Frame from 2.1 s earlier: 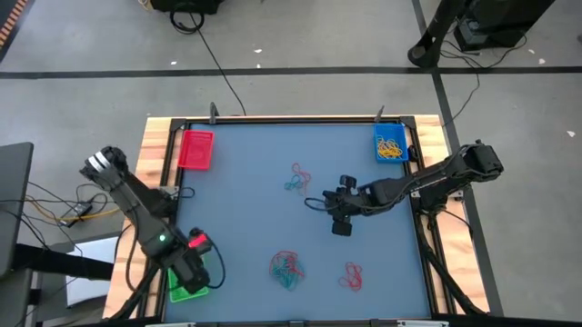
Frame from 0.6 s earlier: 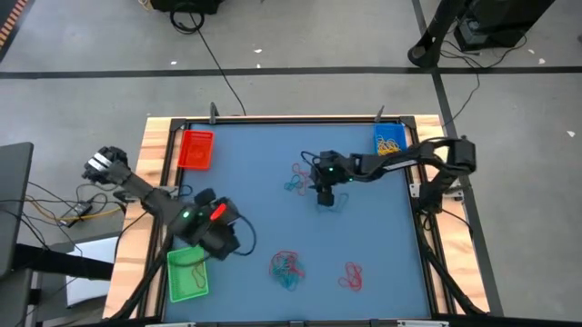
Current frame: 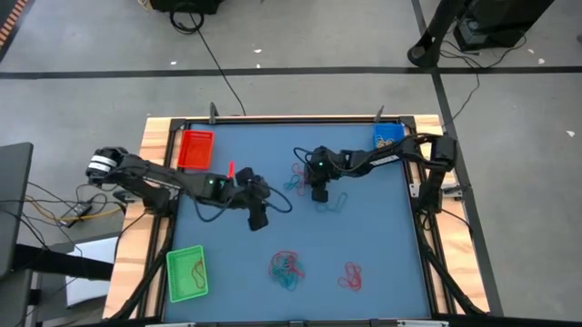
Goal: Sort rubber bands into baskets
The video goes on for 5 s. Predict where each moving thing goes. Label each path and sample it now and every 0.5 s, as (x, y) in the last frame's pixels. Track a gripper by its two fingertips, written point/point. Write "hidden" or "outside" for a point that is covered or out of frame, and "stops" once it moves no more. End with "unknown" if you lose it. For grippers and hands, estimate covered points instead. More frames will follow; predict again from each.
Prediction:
red rubber band: (301, 178) (303, 180) (301, 189) (299, 197) (287, 205) hidden hidden hidden hidden hidden hidden
robot's left gripper: (267, 193)/(271, 204) (278, 189)/(281, 199) (290, 191)/(293, 202) (296, 198)/(297, 204) (282, 204)/(282, 205) (244, 220)/(244, 220) (206, 245)/(206, 245) (179, 266)/(179, 266) (173, 271)/(173, 271) (187, 262)/(188, 264) (206, 246)/(211, 253)
robot's right gripper: (307, 186)/(307, 181) (310, 185)/(310, 184) (301, 198)/(301, 197) (298, 196)/(298, 196) (303, 208)/(304, 202) (314, 228)/(314, 221) (314, 228)/(314, 221) (315, 230)/(315, 224) (315, 229)/(315, 223) (313, 227)/(313, 220) (329, 248)/(327, 240)

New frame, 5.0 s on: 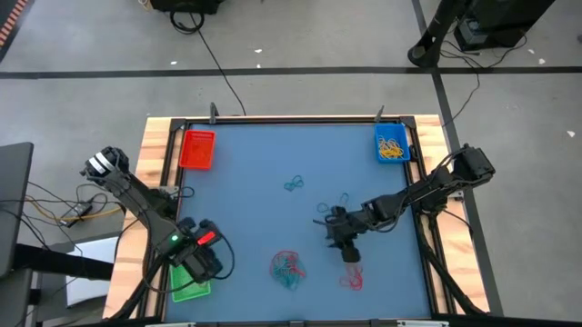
red rubber band: (354, 276) (354, 276) (354, 276) (354, 276) (351, 272) (344, 261) (326, 231) (321, 223) (313, 219) (271, 219) hidden
robot's left gripper: (206, 246)/(211, 253) (254, 231)/(256, 239) (293, 235)/(294, 243) (304, 222)/(304, 230) (306, 228)/(307, 236) (318, 231)/(319, 239) (321, 222)/(323, 229) (320, 219)/(320, 220) (304, 215)/(304, 215) (266, 212)/(266, 212) (221, 231)/(221, 231)
robot's right gripper: (329, 248)/(327, 240) (355, 261)/(352, 254) (357, 270)/(354, 263) (360, 272)/(356, 264) (355, 266)/(355, 265) (336, 234)/(336, 234) (322, 218)/(322, 218) (321, 211)/(321, 211) (318, 213)/(319, 211) (305, 223)/(306, 214) (292, 235)/(294, 225)

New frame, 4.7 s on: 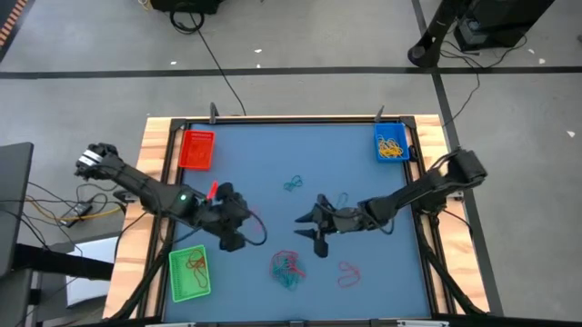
red rubber band: (255, 219) hidden hidden (196, 262) (196, 262) hidden hidden hidden (196, 266) stops
red rubber band: (283, 262) (283, 262) (283, 262) (283, 262) (283, 262) (283, 262) (283, 262) (283, 260) (284, 258) (288, 256) (288, 251)
robot's left gripper: (249, 216)/(249, 216) (200, 247)/(200, 247) (171, 257)/(171, 257) (166, 277)/(166, 277) (173, 267)/(173, 267) (194, 258)/(197, 264) (229, 246)/(232, 256) (264, 241)/(266, 252) (276, 245)/(277, 255) (285, 246)/(285, 257) (287, 249)/(287, 251)
robot's right gripper: (295, 232)/(296, 222) (292, 238)/(294, 229) (294, 242)/(296, 233) (294, 241)/(296, 232) (294, 238)/(296, 229) (299, 252)/(298, 242) (299, 259)/(297, 249) (294, 264)/(293, 256) (293, 255)/(293, 255) (294, 250)/(294, 249) (295, 245)/(295, 245)

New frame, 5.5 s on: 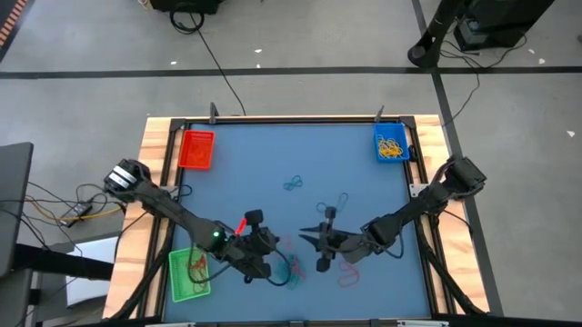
red rubber band: (285, 244) (266, 252) hidden hidden hidden hidden hidden (193, 275) stops
robot's left gripper: (279, 239)/(279, 239) (260, 240)/(260, 240) (205, 261)/(205, 262) (177, 271)/(177, 271) (179, 263)/(179, 264) (185, 254)/(188, 264) (196, 251)/(198, 263) (257, 242)/(256, 254) (283, 235)/(281, 247) stops
robot's right gripper: (300, 236)/(301, 230) (309, 227)/(311, 220) (309, 230)/(311, 223) (315, 236)/(317, 228) (332, 256)/(330, 247) (352, 264)/(349, 254) (354, 273)/(352, 264) stops

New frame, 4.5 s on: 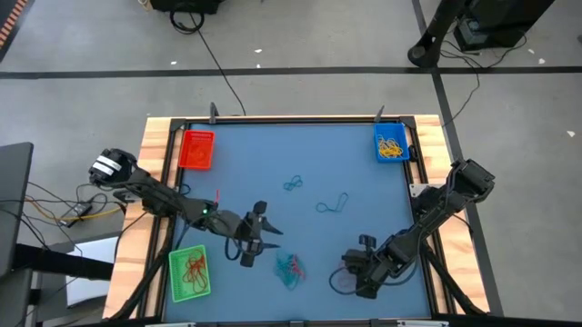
red rubber band: (348, 274) (348, 274) (348, 274) (347, 273) (338, 266) (319, 259) (305, 249) (297, 241) (262, 242) (228, 255) (215, 263)
robot's left gripper: (283, 234)/(280, 246) (285, 233)/(284, 245) (290, 233)/(290, 244) (292, 232)/(292, 244) (292, 232)/(292, 244) (294, 239)/(293, 251) (301, 240)/(301, 250) (296, 245)/(296, 245) (261, 241)/(261, 241) (226, 260)/(226, 260) (191, 265)/(191, 266)
robot's right gripper: (354, 272)/(354, 269) (355, 275)/(355, 267) (354, 272)/(355, 264) (355, 271)/(356, 266) (336, 259)/(336, 259) (308, 250)/(308, 249) (302, 245)/(302, 245) (301, 239)/(301, 236) (308, 224)/(310, 220) stops

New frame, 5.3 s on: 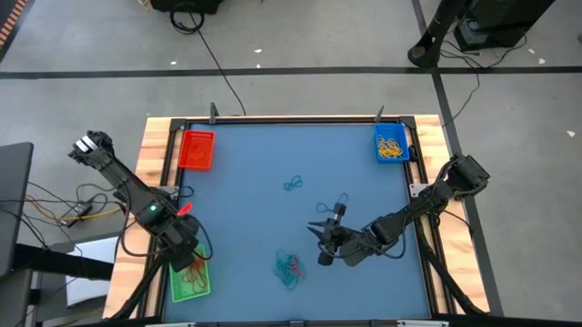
red rubber band: (296, 267) (296, 267) (296, 267) (296, 267) (296, 267) (296, 266) (297, 265) (297, 266) (296, 267) (296, 266) (292, 252)
robot's left gripper: (174, 256)/(174, 256) (194, 273)/(194, 274) (191, 264)/(194, 273) (210, 249)/(211, 258) (253, 234)/(252, 246) (268, 237)/(268, 248) (272, 238)/(273, 249) (274, 237)/(275, 248) (274, 237)/(275, 248) (275, 237)/(276, 248) (279, 244)/(279, 254)
robot's right gripper: (308, 227)/(309, 223) (309, 231)/(310, 227) (307, 253)/(306, 244) (297, 253)/(295, 245) (295, 257)/(293, 250) (293, 260)/(293, 258) (290, 244)/(290, 244) (294, 255)/(292, 246) (293, 256)/(291, 248) (293, 259)/(291, 252) (290, 245)/(290, 245)

